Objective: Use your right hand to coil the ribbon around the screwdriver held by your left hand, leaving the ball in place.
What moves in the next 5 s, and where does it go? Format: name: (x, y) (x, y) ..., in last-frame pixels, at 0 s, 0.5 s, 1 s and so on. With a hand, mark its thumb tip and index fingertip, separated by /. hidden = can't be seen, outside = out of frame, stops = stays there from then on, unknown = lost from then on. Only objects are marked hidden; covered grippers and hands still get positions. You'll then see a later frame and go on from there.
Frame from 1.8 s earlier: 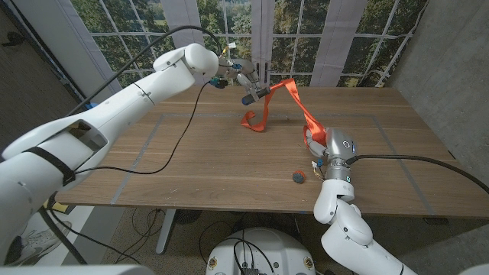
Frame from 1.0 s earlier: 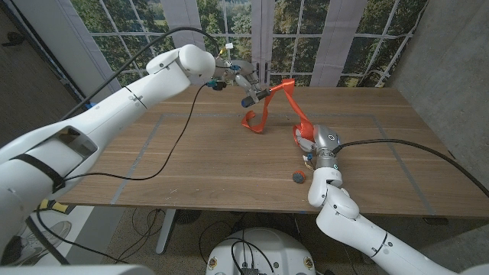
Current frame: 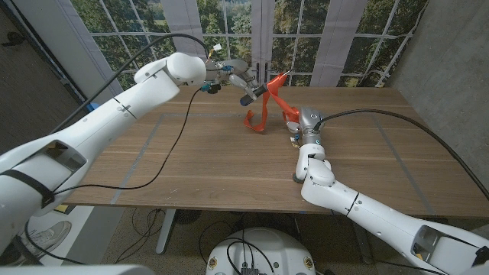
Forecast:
orange ribbon: (273, 104) (271, 104) (270, 103) (270, 101) (270, 99) (269, 96) (268, 93) (266, 89) (265, 82) (265, 77) (269, 76)
screwdriver with blue and black handle: (260, 90) (259, 93) (258, 97) (258, 101) (256, 103) (254, 106) (253, 110) (252, 113) (251, 113) (252, 112) (254, 107)
left robot hand: (254, 97)/(258, 89) (253, 100)/(257, 92) (252, 104)/(257, 95) (251, 107)/(256, 99) (249, 110)/(255, 102) (247, 113)/(253, 104) (246, 117)/(251, 107) (245, 120)/(250, 111) (244, 120)/(249, 112) (245, 119)/(250, 110) (247, 115)/(251, 106)
right robot hand: (288, 118)/(293, 113) (289, 110)/(292, 103) (290, 101)/(290, 93) (289, 93)/(288, 84) (286, 86)/(284, 75) (284, 79)/(280, 66) (279, 72)/(275, 59) (273, 65)/(268, 51) (270, 56)/(265, 40) (273, 50)/(268, 31) (280, 54)/(277, 33)

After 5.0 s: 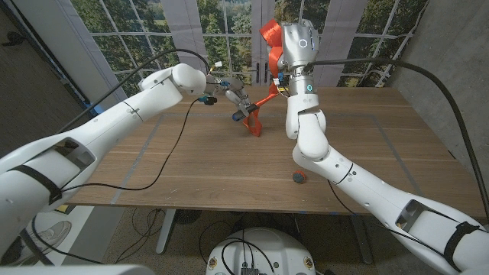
orange ribbon: (269, 76) (277, 76) (281, 83) (284, 90) (285, 94) (285, 98) (286, 102) (278, 110) (271, 119) (265, 126) (263, 128)
screwdriver with blue and black handle: (254, 107) (255, 102) (255, 100) (255, 99) (253, 100) (250, 102) (247, 104) (240, 113) (233, 121) (227, 129) (226, 133)
left robot hand: (247, 115)/(251, 106) (248, 110)/(253, 102) (249, 108)/(253, 100) (250, 106)/(254, 98) (248, 107)/(251, 99) (245, 109)/(248, 101) (242, 111)/(245, 103) (236, 119)/(237, 112) (230, 127)/(229, 121) (224, 134)/(223, 128) (223, 138)/(221, 132)
right robot hand: (280, 54)/(277, 33) (293, 67)/(292, 46) (297, 81)/(300, 60) (302, 96)/(307, 75) (303, 103)/(310, 84) (304, 108)/(311, 91) (304, 113)/(313, 99) (298, 119)/(306, 107) (292, 126)/(299, 115) (286, 131)/(293, 122) (285, 135)/(292, 126)

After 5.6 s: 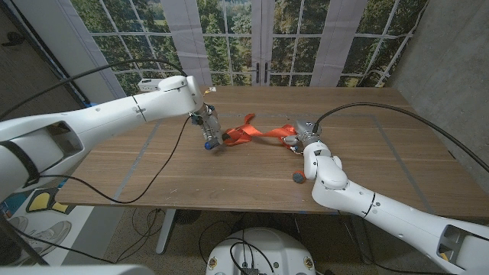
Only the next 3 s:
screwdriver with blue and black handle: (224, 137) (230, 140) (234, 144) stops
left robot hand: (221, 143)/(219, 136) (221, 142)/(218, 138) (221, 135)/(218, 131) (226, 125)/(224, 114) (235, 116)/(227, 98) (241, 104)/(228, 86) (235, 88)/(227, 76)
right robot hand: (283, 139)/(290, 130) (285, 140)/(290, 129) (281, 141)/(289, 122) (275, 140)/(288, 118) (270, 132)/(283, 114) (270, 115)/(278, 103) (280, 94)/(284, 94)

